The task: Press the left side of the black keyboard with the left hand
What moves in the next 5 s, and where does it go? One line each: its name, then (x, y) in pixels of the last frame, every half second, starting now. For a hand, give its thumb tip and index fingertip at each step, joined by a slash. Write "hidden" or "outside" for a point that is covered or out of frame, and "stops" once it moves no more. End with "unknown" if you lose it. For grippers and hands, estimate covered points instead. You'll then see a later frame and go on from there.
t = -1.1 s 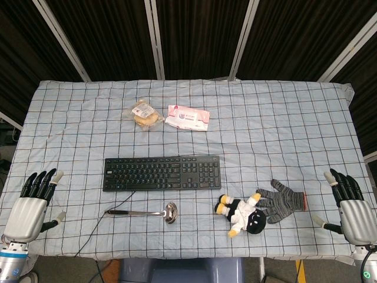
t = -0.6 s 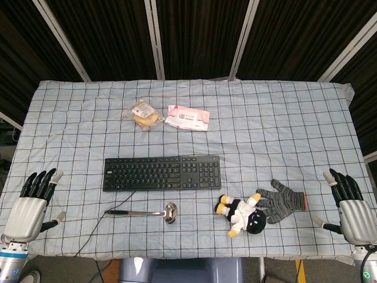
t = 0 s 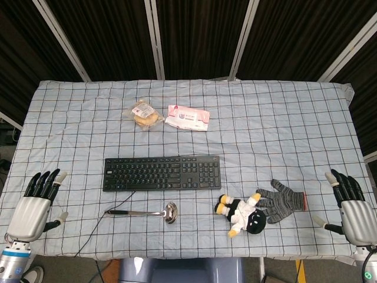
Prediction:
left hand: (67, 213)/(65, 173) (67, 192)/(72, 161) (84, 179)/(92, 153) (103, 175)/(110, 153) (116, 175)/(121, 156) (121, 177)/(126, 159) (124, 178)/(130, 160) (126, 179)/(131, 160) (125, 179)/(131, 160) (126, 176)/(132, 157) (116, 178)/(122, 152)

